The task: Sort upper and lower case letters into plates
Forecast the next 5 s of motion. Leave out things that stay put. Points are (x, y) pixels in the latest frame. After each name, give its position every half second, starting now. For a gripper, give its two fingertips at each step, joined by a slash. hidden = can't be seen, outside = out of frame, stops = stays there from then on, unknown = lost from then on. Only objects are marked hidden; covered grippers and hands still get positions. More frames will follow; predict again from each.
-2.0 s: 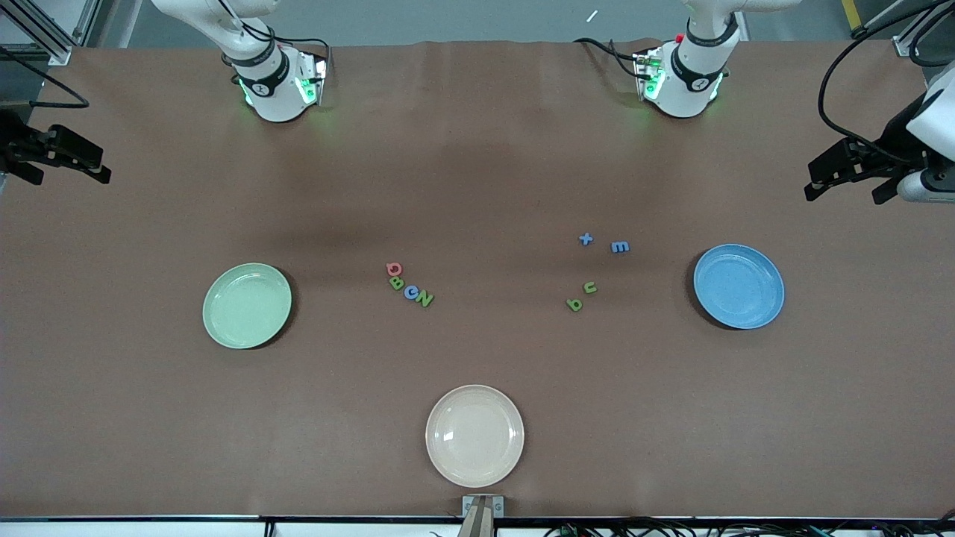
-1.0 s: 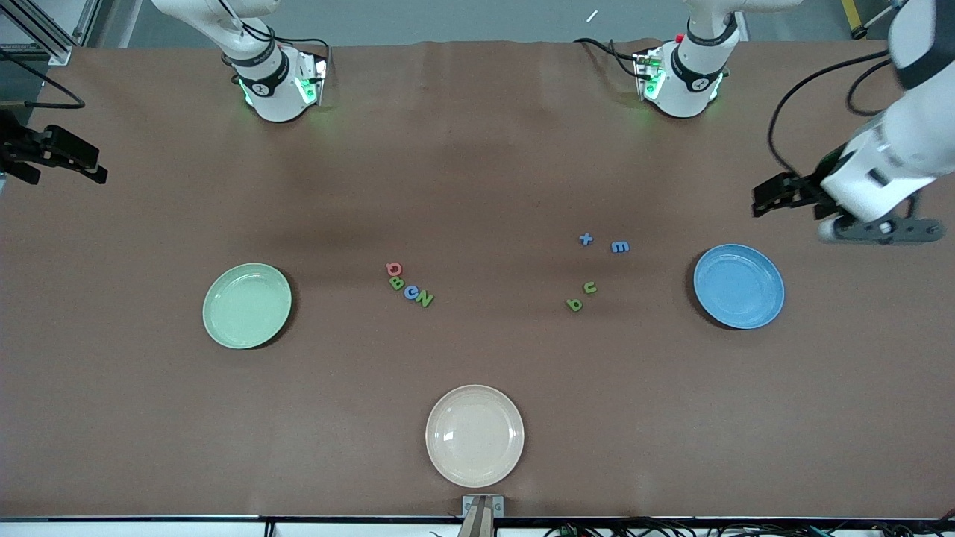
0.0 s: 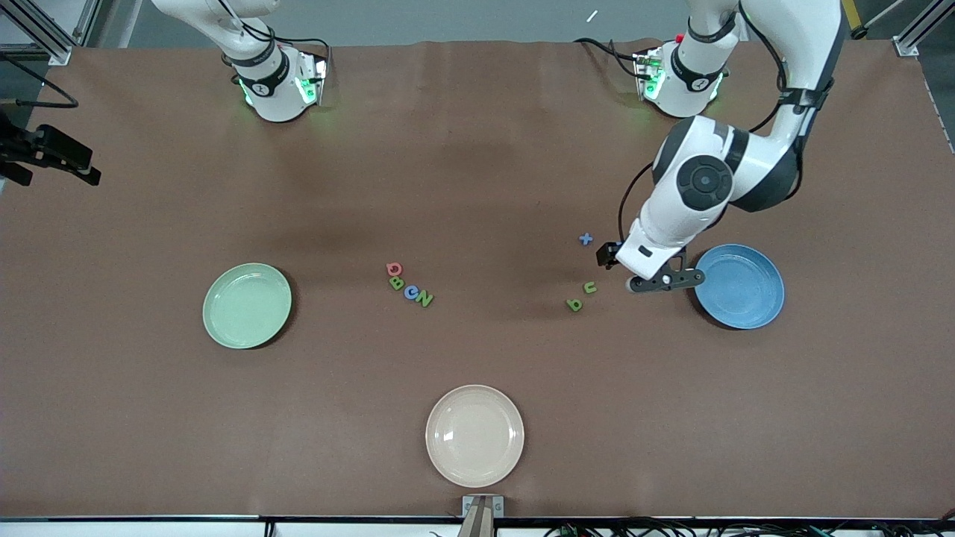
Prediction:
robot's left gripper: (608, 266)/(650, 261) (601, 261)/(639, 257) (600, 259)/(638, 254) (603, 252)/(639, 246) (608, 250)/(635, 244) (611, 250)/(627, 247) (611, 256)/(627, 253) (643, 256)/(661, 252) (693, 263)/(712, 263) (736, 266)/(755, 267) (737, 284)/(755, 285)
robot's right gripper: (35, 181)/(97, 181) (51, 223)/(108, 224) (102, 264)/(154, 265) (236, 287)/(281, 290) (318, 276)/(359, 279) (362, 273)/(400, 273) (380, 272)/(415, 272) (381, 270)/(413, 269) (382, 270)/(410, 270) (384, 271)/(407, 271) (387, 273)/(401, 272)

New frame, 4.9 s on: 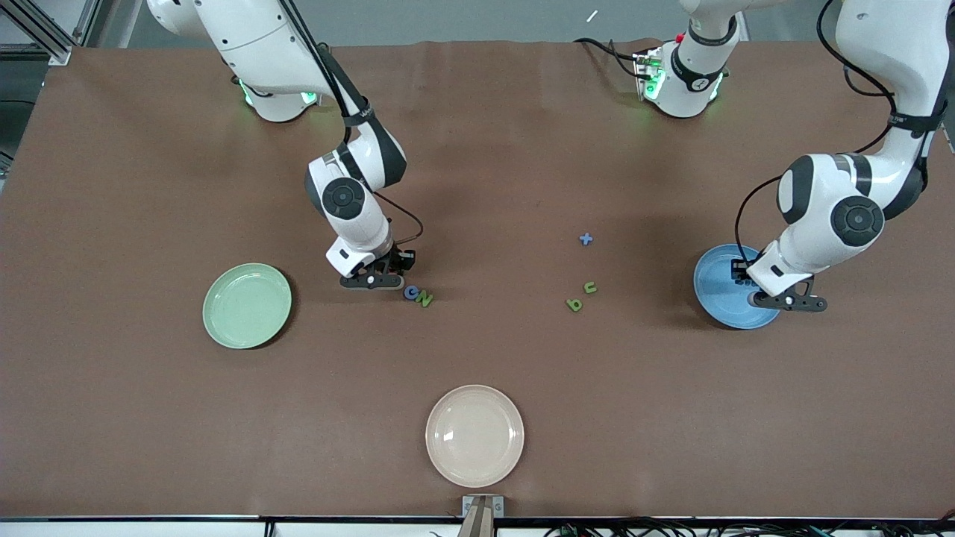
robot's left gripper: (738, 281)/(756, 282) (743, 284)/(760, 286) (746, 283)/(763, 286) (741, 284)/(771, 290) (693, 273)/(735, 277) (619, 257)/(659, 251) (571, 246)/(607, 235) (570, 248)/(604, 236) (568, 249)/(601, 236) (568, 248)/(598, 235) (571, 248)/(591, 239)
robot's right gripper: (388, 272)/(402, 272) (362, 284)/(376, 284) (279, 301)/(294, 299) (253, 298)/(267, 297) (257, 298)/(273, 296) (249, 295)/(287, 295) (314, 284)/(352, 290) (365, 277)/(397, 283) (377, 276)/(408, 281) (375, 276)/(406, 282) (376, 283)/(402, 288)

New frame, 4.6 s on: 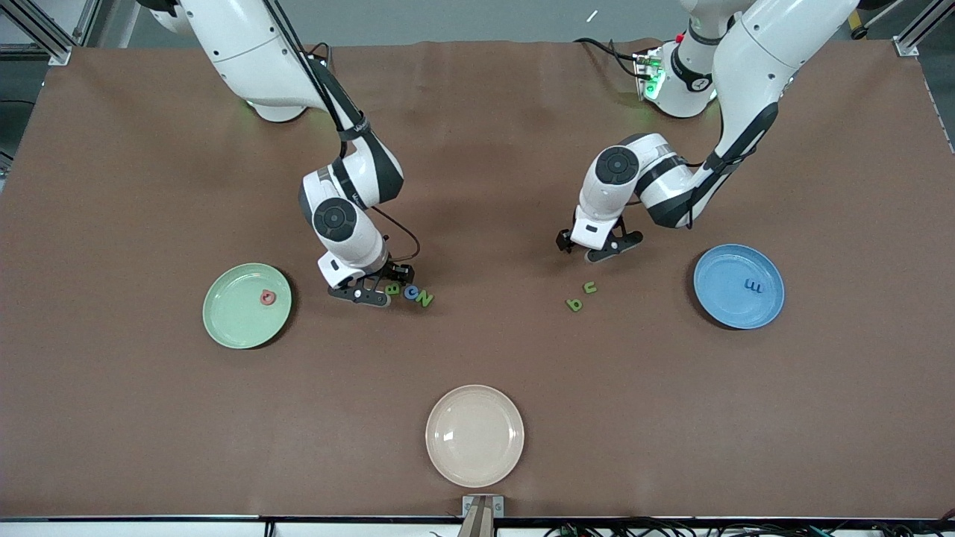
green letter B: (392, 289) (388, 290) (384, 291) (380, 292) hidden hidden hidden (245, 295) hidden hidden hidden
robot's left gripper: (568, 248)/(598, 236) (572, 248)/(591, 240) (575, 251)/(587, 246) (585, 272)/(597, 267) (659, 281)/(673, 279) (714, 280)/(728, 280) (735, 293)/(749, 294) (734, 301)/(748, 303) (726, 301)/(756, 305) (699, 298)/(741, 304) (625, 287)/(666, 285)
robot's right gripper: (375, 276)/(405, 282) (377, 284)/(402, 288) (379, 286)/(398, 290) (368, 293)/(381, 295) (251, 304)/(265, 304) (231, 296)/(245, 295) (236, 295)/(250, 294) (238, 295)/(253, 294) (215, 292)/(252, 294) (271, 271)/(302, 297) (320, 272)/(340, 307)

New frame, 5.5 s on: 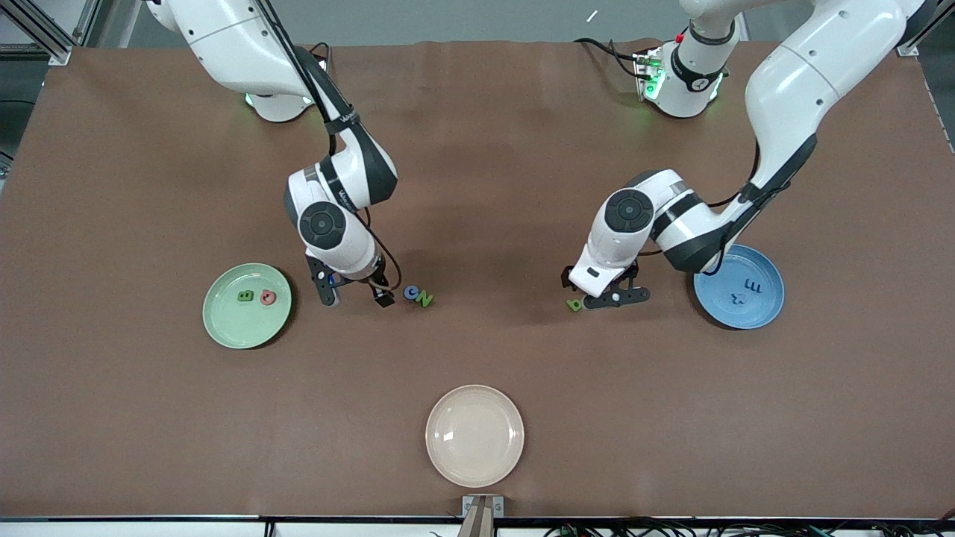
blue letter G: (412, 292) (412, 292) (412, 292) (412, 292) (409, 294) (395, 299) (315, 305) (253, 308) (238, 313) stops
robot's left gripper: (575, 287)/(614, 282) (573, 288)/(609, 283) (575, 289)/(602, 284) (578, 288)/(599, 285) (581, 288)/(592, 287) (595, 298)/(606, 296) (656, 299)/(668, 298) (708, 284)/(720, 285) (726, 279)/(738, 281) stops
robot's right gripper: (376, 261)/(389, 296) (387, 271)/(397, 302) (397, 275)/(406, 304) (406, 281)/(413, 305) (409, 286)/(413, 302) (389, 299)/(393, 312) (308, 300)/(316, 313) (245, 307)/(255, 317) (232, 314)/(242, 322) stops

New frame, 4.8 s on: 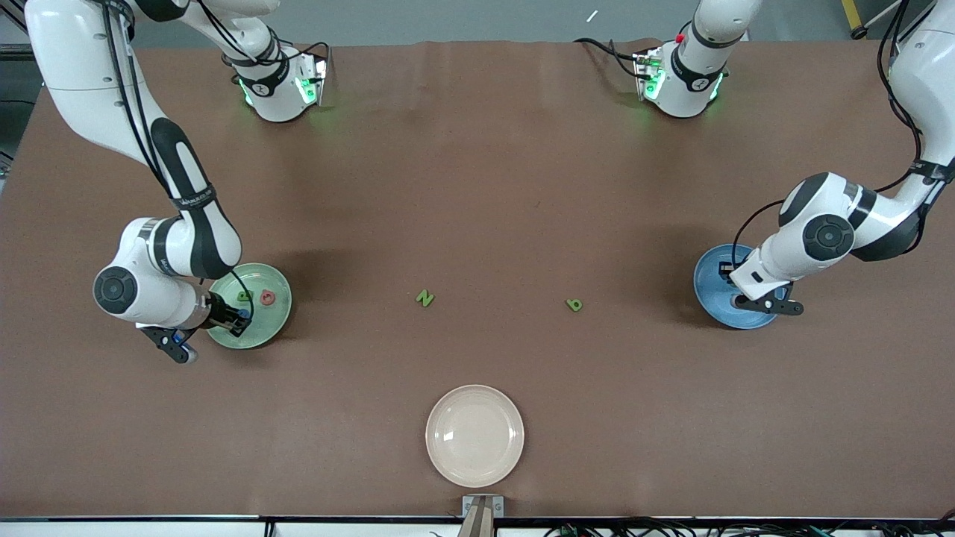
green letter N: (425, 298) (425, 298) (425, 298) (425, 298) hidden hidden hidden hidden (298, 312) hidden hidden
robot's left gripper: (730, 280)/(742, 282) (724, 280)/(748, 283) (692, 287)/(732, 292) (612, 293)/(652, 289) (568, 304)/(601, 285) (561, 315)/(589, 294) (558, 313)/(581, 296) (563, 313)/(582, 299) (570, 312)/(579, 305) (574, 318)/(583, 312) (625, 301)/(636, 297)
robot's right gripper: (238, 314)/(248, 322) (226, 309)/(245, 324) (269, 299)/(296, 326) (354, 290)/(385, 312) (402, 284)/(433, 302) (408, 289)/(435, 309) (417, 296)/(428, 305) (412, 296)/(422, 305) (320, 313)/(333, 320) (251, 319)/(264, 323) (252, 318)/(264, 321)

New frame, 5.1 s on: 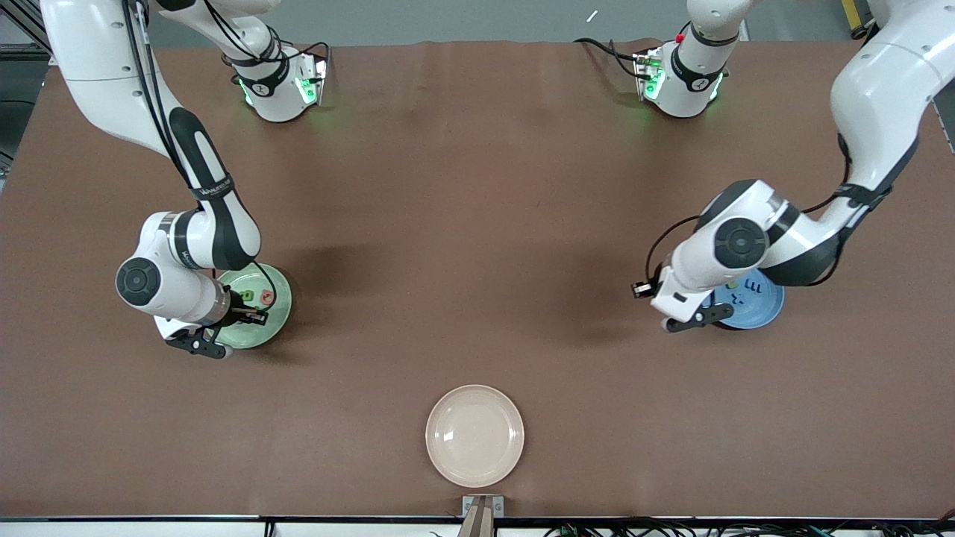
robot's left gripper: (642, 294)/(654, 291) (704, 273)/(715, 272) (735, 267)/(747, 267) (742, 274)/(754, 275) (733, 273)/(767, 276) (733, 275)/(773, 278) (699, 274)/(738, 277) (657, 265)/(697, 267) (638, 265)/(680, 265) (698, 266)/(744, 267) (772, 219)/(827, 221)
robot's right gripper: (253, 317)/(265, 320) (244, 312)/(270, 319) (224, 301)/(262, 310) (174, 275)/(221, 278) (118, 253)/(166, 256) (80, 233)/(134, 235) (58, 239)/(115, 241) (69, 229)/(124, 231) (70, 217)/(125, 219) (65, 201)/(122, 202) (57, 184)/(114, 185)

